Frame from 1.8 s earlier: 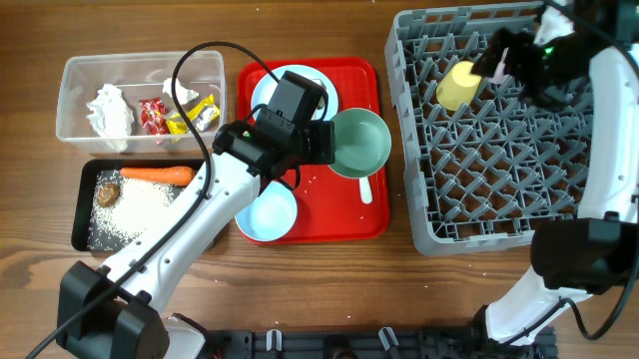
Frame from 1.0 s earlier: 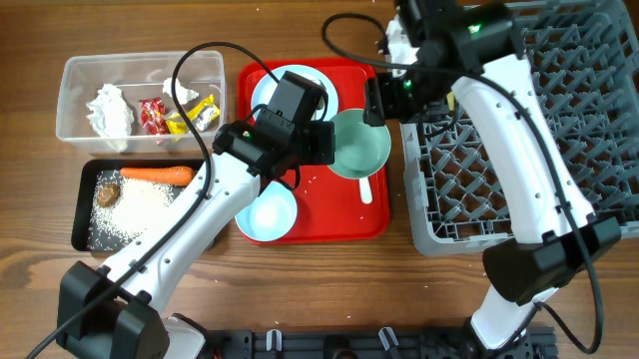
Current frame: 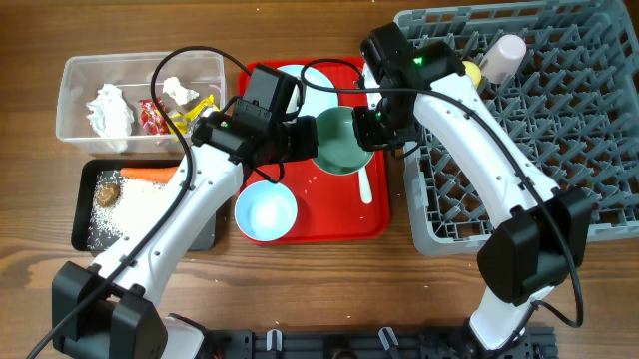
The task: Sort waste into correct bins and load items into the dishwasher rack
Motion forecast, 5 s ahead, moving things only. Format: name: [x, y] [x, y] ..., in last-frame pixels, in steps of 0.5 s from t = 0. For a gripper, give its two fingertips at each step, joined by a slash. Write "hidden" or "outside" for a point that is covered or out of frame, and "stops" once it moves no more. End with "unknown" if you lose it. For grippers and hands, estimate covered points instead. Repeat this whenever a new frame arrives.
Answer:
green bowl: [341, 140] [344, 143] [344, 147] [344, 143] [381, 136] [473, 124] [565, 112] [583, 114] [578, 109] [581, 102] hidden
robot's left gripper: [312, 141]/[312, 141] [314, 145]/[315, 145] [314, 147]/[314, 147] [313, 144]/[313, 144] [307, 140]/[323, 139] [251, 126]/[268, 121] [235, 128]/[250, 122] [236, 128]/[249, 123] stops
robot's right gripper: [365, 146]/[372, 146] [363, 139]/[371, 138] [362, 136]/[370, 135] [370, 139]/[372, 139] [375, 135]/[375, 135] [435, 121]/[435, 121] outside [616, 120]/[616, 120] [619, 109]/[619, 109] [606, 102]/[606, 101] [586, 105]/[587, 105]

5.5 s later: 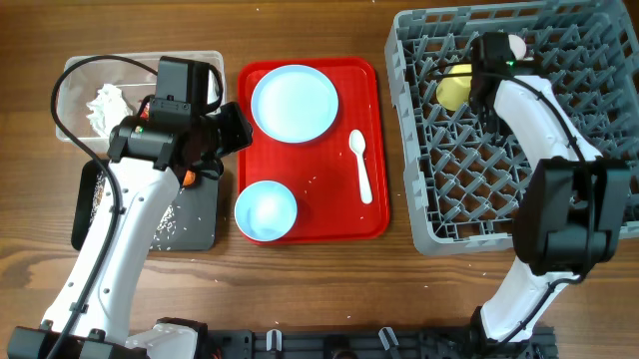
green bowl: hidden hidden [531, 106] [531, 106] [531, 106] [528, 109] [524, 114] stops
robot's left gripper: [236, 133]/[249, 128] [235, 145]/[247, 140] [239, 148]/[248, 145] [240, 148]/[248, 145] [237, 147]/[246, 144] [233, 146]/[243, 142] [224, 172]/[232, 169] [220, 208]/[233, 203] [230, 218]/[241, 214] [237, 219]/[245, 215] [246, 219]/[254, 217]
robot's right gripper: [526, 123]/[544, 120] [486, 87]/[514, 86] [551, 87]/[552, 87] [522, 96]/[522, 96] [570, 81]/[571, 81] [538, 102]/[538, 103] [536, 87]/[539, 88] [451, 98]/[458, 99] [444, 115]/[452, 116] stops

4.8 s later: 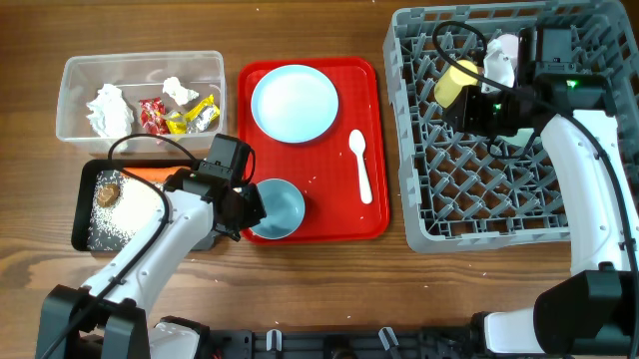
light blue bowl: [275, 208] [276, 208] [279, 197] [290, 179] [302, 175] [302, 175] [302, 175] [302, 175] [301, 175] [297, 173] [296, 171]
robot's left gripper: [245, 220]/[253, 217] [246, 221]/[253, 219] [250, 219]/[250, 219] [264, 185]/[264, 185] [272, 183]/[272, 183] [272, 183]/[272, 183] [272, 184]/[272, 184] [273, 183]/[273, 183] [273, 183]/[273, 183] [268, 181]/[272, 180] [256, 182]/[271, 176]
robot's right gripper: [444, 115]/[452, 117] [444, 115]/[452, 117] [439, 114]/[460, 118] [426, 104]/[444, 106] [347, 141]/[366, 134] [315, 170]/[332, 161] [328, 163]/[328, 163] [321, 159]/[327, 157] [324, 158]/[324, 157] stops

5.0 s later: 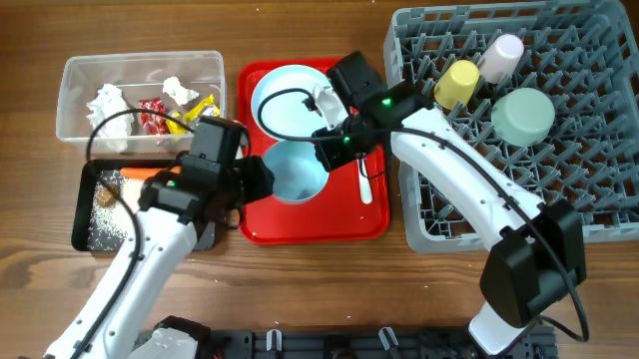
light blue bowl: [296, 171] [392, 116] [506, 138] [524, 171] [511, 174] [505, 169] [515, 163] [522, 158] [524, 158] [520, 161] [515, 165]
robot's left gripper: [256, 182]/[271, 176] [229, 169]/[246, 162] [230, 160]/[247, 153] [230, 155]/[248, 147] [233, 153]/[247, 147] [233, 151]/[247, 145] stops
robot's right gripper: [319, 156]/[319, 156] [408, 117]/[409, 117] [555, 137]/[556, 137] [557, 180]/[558, 181] [536, 169]/[536, 169] [532, 157]/[533, 157] [541, 153]/[542, 153] [537, 150]/[537, 149] [543, 147]/[543, 146] [538, 154]/[538, 154] [529, 163]/[529, 163]

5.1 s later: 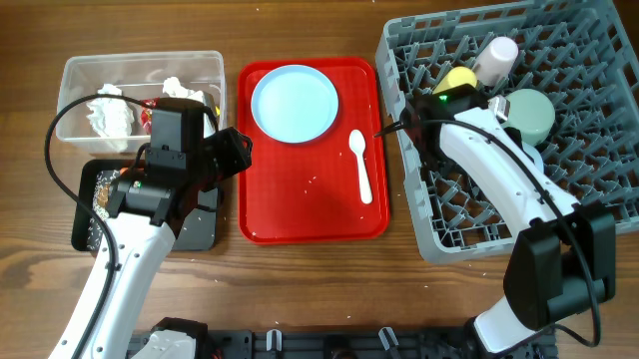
light blue bowl: [514, 166] [510, 163] [507, 160] hidden [478, 209] [478, 208] [477, 208] [472, 206] [465, 206] [465, 206] [462, 202]
robot's left gripper: [233, 148]/[248, 141] [233, 148]/[248, 141] [232, 147]/[247, 141] [232, 145]/[247, 138] [231, 144]/[247, 137] [247, 151]/[260, 146] [254, 156]/[267, 151] [254, 156]/[267, 151] [253, 156]/[268, 152] [252, 160]/[268, 155] [251, 162]/[268, 157]
robot's right gripper: [529, 164]/[530, 164] [532, 157]/[533, 156] [520, 162]/[521, 162] [487, 187]/[508, 180] [401, 177]/[445, 169] [489, 144]/[489, 144] [491, 188]/[491, 189] [482, 205]/[482, 205] [448, 167]/[456, 169] [408, 176]/[429, 176] [412, 164]/[415, 164]

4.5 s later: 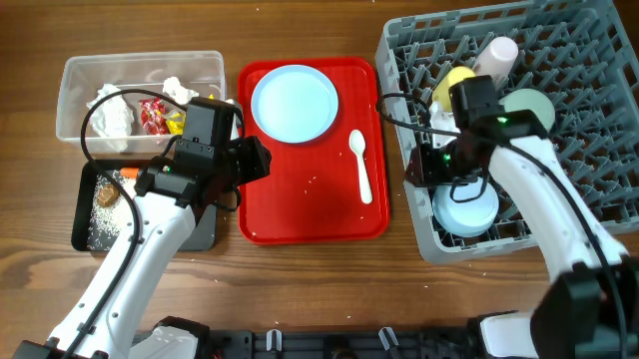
light blue plate: [295, 104] [295, 104] [295, 104] [295, 104] [295, 104] [299, 105] [307, 108] [311, 113] [313, 118] [333, 114] [365, 103]
robot's left gripper: [252, 160]/[268, 155] [251, 162]/[268, 157] [247, 161]/[265, 155] [263, 127]/[279, 122] [260, 129]/[275, 122] [268, 134]/[277, 129] [272, 132]/[272, 132] [266, 122]/[266, 122] [266, 131]/[266, 131] [265, 131]/[267, 130] [253, 119]/[265, 115]
robot's right gripper: [408, 176]/[429, 176] [412, 164]/[415, 164] [397, 150]/[424, 154] [386, 143]/[413, 146] [378, 146]/[406, 148] [380, 147]/[409, 149] [380, 147]/[409, 149] [375, 126]/[396, 126] [355, 121]/[375, 119] [359, 123]/[359, 123] [397, 97]/[397, 97]

